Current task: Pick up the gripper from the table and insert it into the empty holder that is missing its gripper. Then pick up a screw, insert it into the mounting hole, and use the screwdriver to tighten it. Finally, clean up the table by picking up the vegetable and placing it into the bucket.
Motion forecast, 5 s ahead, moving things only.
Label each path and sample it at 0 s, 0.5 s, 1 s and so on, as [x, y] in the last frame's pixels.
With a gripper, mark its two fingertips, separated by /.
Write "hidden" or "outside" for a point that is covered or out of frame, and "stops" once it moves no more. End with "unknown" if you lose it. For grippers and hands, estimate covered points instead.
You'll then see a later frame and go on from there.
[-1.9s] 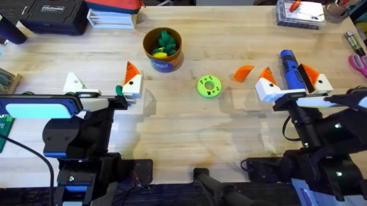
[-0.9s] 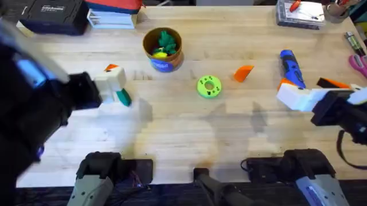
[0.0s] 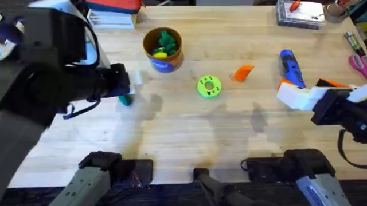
left gripper: [57, 64]/[132, 74] [92, 44]/[162, 59] [106, 28]/[178, 49] [100, 38]/[176, 72] [124, 59]/[183, 86] [134, 69]/[185, 95] [136, 72]/[185, 96] [147, 77]/[191, 108] [157, 83]/[196, 121] [160, 86]/[197, 126] [160, 86]/[197, 126]
right gripper: [282, 79]/[319, 79] [281, 80]/[319, 80] [281, 81]/[318, 81] [281, 81]/[318, 81] [281, 81]/[318, 81] [281, 81]/[318, 81] [281, 81]/[318, 81] [281, 81]/[318, 81] [277, 82]/[314, 79] [262, 81]/[290, 73] [242, 81]/[261, 70]

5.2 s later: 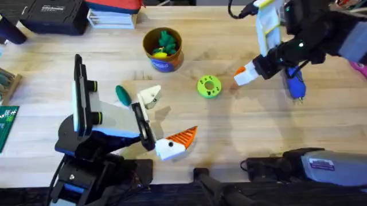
orange gripper finger piece: [243, 73] [244, 73] [263, 59] [243, 68] [214, 88] [193, 102] [179, 99] [170, 98] [165, 97] [159, 95] [155, 92]
left gripper: [160, 86]/[197, 126] [160, 86]/[197, 126] [160, 86]/[197, 126] [160, 86]/[197, 126] [160, 86]/[197, 126] [160, 86]/[197, 126] [160, 85]/[197, 125] [159, 85]/[196, 124] [159, 85]/[196, 123] [157, 84]/[195, 120] [152, 81]/[192, 112]
right gripper: [235, 82]/[252, 71] [241, 78]/[248, 72] [263, 58]/[268, 60] [247, 66]/[251, 70] [221, 87]/[223, 91] [200, 100]/[202, 105] [187, 96]/[189, 102] [177, 93]/[179, 100] [170, 91]/[173, 98] [163, 88]/[166, 95] [157, 84]/[161, 92]

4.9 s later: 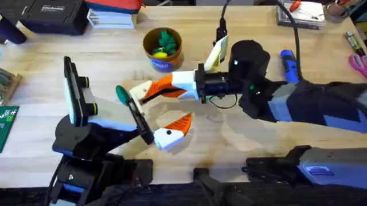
orange gripper finger piece: [155, 92] [155, 92] [158, 93] [162, 97] stops
left gripper: [151, 81]/[192, 112] [152, 81]/[192, 112] [155, 82]/[194, 118] [181, 94]/[197, 125] stops
right gripper: [157, 84]/[161, 92] [157, 84]/[161, 92] [155, 84]/[162, 94] [153, 82]/[170, 98] [185, 38]/[191, 57] [195, 63]/[218, 67] [193, 98]/[214, 87] [194, 102]/[212, 88] [201, 99]/[212, 90] [205, 97]/[211, 91] [206, 91]/[210, 89]

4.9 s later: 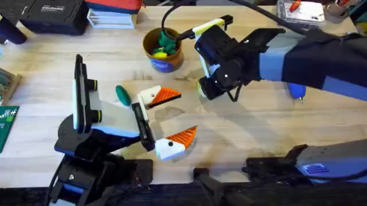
small black screw: hidden hidden [196, 68] [164, 88] hidden hidden hidden hidden hidden [153, 96] [155, 100]
right gripper: [206, 95]/[210, 92] [203, 77]/[207, 74] [194, 67]/[198, 65] [162, 87]/[166, 85] [149, 97]/[153, 94] [149, 97]/[153, 95] [150, 99]/[154, 96] [164, 101]/[171, 95] [186, 103]/[198, 92] [209, 104]/[225, 89] [217, 102]/[234, 84]

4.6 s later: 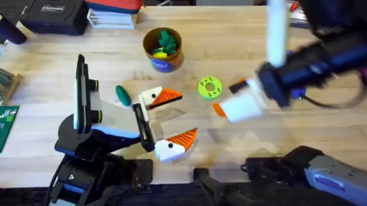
orange gripper finger piece: [164, 98] [167, 103] [170, 109] [171, 112] stops
small black screw: [153, 96] [155, 102] [158, 108] [159, 112] stops
blue electric screwdriver: [293, 75] [293, 75] [293, 75] [293, 75] [293, 75] [293, 75] [293, 75] [293, 76] [306, 68] [328, 47] [273, 46]
left gripper: [182, 96]/[198, 128] [185, 102]/[195, 122] [188, 107]/[192, 116] [189, 110]/[190, 112] stops
right gripper: [213, 105]/[231, 89] [218, 101]/[234, 83] [223, 98]/[238, 78] [249, 76]/[268, 62] [284, 62]/[307, 60] [278, 68]/[304, 67] [275, 69]/[298, 65] [282, 65]/[298, 63] [297, 54]/[315, 53] [321, 27]/[342, 26] [264, 25]/[286, 19]

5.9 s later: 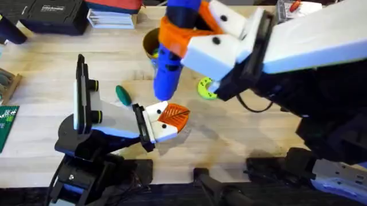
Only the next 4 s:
blue electric screwdriver: [174, 44] [161, 53] [155, 58] [156, 52] [158, 37] [172, 34] [213, 39] [235, 53] [232, 60]
right gripper: [162, 23]/[186, 6] [145, 44]/[167, 20] [138, 54]/[159, 27] [138, 48]/[161, 20] [138, 31]/[166, 0] [155, 21]/[181, 1] [199, 37]/[212, 13] [225, 60]/[234, 42] [223, 77]/[232, 47]

